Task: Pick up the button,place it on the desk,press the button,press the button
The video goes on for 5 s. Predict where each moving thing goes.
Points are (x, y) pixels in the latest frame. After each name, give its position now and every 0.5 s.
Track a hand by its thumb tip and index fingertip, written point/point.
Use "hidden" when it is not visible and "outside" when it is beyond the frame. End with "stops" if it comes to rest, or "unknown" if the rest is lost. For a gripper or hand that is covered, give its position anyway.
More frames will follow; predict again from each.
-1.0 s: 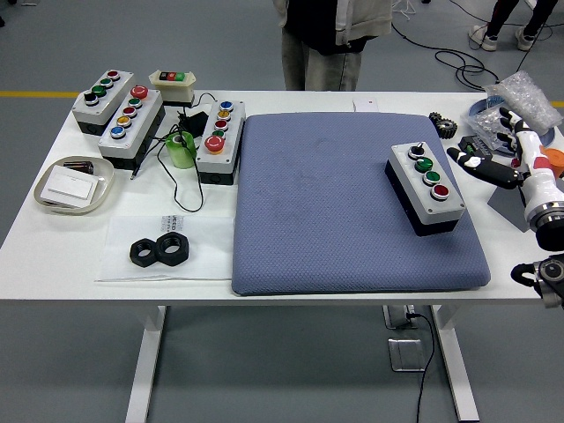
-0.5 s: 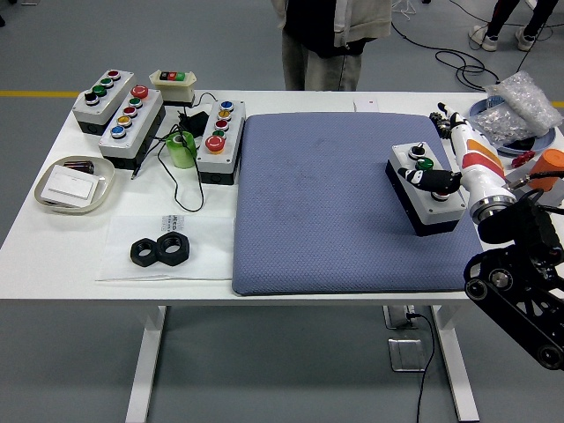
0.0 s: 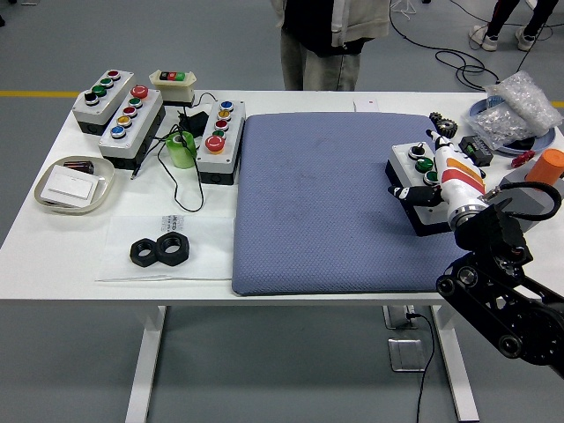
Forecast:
grey four-button control box: (425, 188) (425, 188) (425, 188) (425, 189) (406, 194) (373, 197) (351, 213) (349, 221) (355, 224) stops
five-fingered robot hand: (389, 189)/(427, 131) (401, 202)/(438, 150) (403, 201)/(437, 151) (405, 202)/(436, 159) (395, 212)/(412, 161) (372, 218)/(369, 164) (357, 234)/(338, 182) (357, 240)/(335, 189) (365, 243)/(340, 184) (374, 230)/(355, 164) (388, 216)/(380, 153)

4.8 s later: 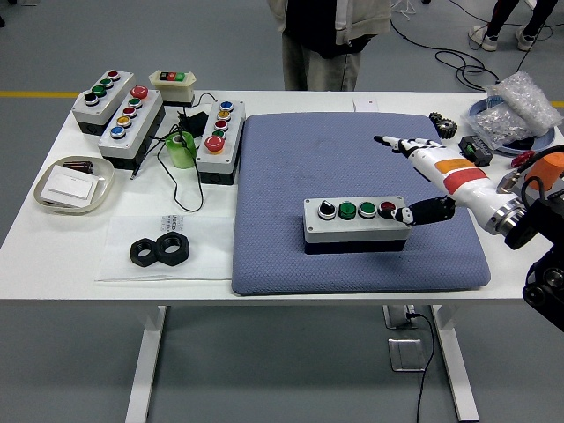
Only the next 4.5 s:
five-fingered robot hand: (384, 212)/(374, 138) (395, 220)/(391, 176) (391, 234)/(387, 199) (393, 240)/(389, 207) (395, 246)/(390, 209) (386, 236)/(382, 201) (373, 233)/(370, 202) (368, 242)/(366, 209) (373, 223)/(371, 189) (426, 170)/(432, 124)

